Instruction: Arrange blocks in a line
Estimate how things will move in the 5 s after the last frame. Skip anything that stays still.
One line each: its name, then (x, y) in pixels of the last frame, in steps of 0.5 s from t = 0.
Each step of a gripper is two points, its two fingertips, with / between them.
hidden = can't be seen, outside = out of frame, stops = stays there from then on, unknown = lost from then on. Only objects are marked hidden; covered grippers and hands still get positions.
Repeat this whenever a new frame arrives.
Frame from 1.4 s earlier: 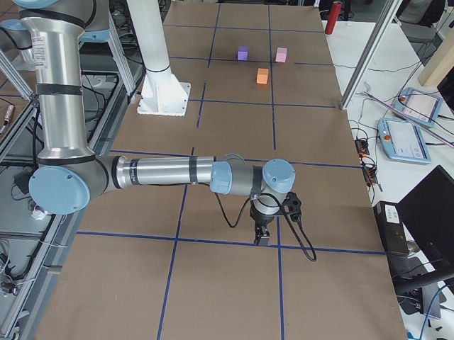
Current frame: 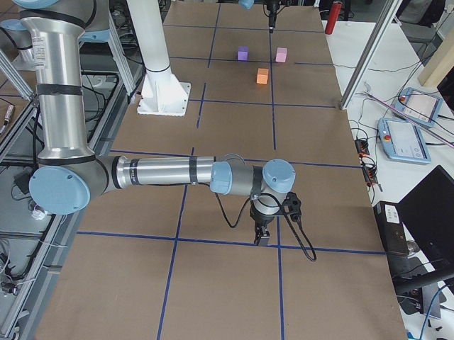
orange block: (262, 76) (262, 76) (262, 76) (262, 75) (263, 74) (264, 58) (264, 52) stops
right gripper: (271, 33)/(274, 28) (267, 58)/(269, 51) (264, 70)/(266, 63) (263, 74)/(264, 67) (261, 77)/(263, 70) (263, 60)/(265, 53) (263, 54)/(265, 48) (264, 51)/(265, 45) (269, 43)/(270, 36) (274, 34)/(275, 28) outside

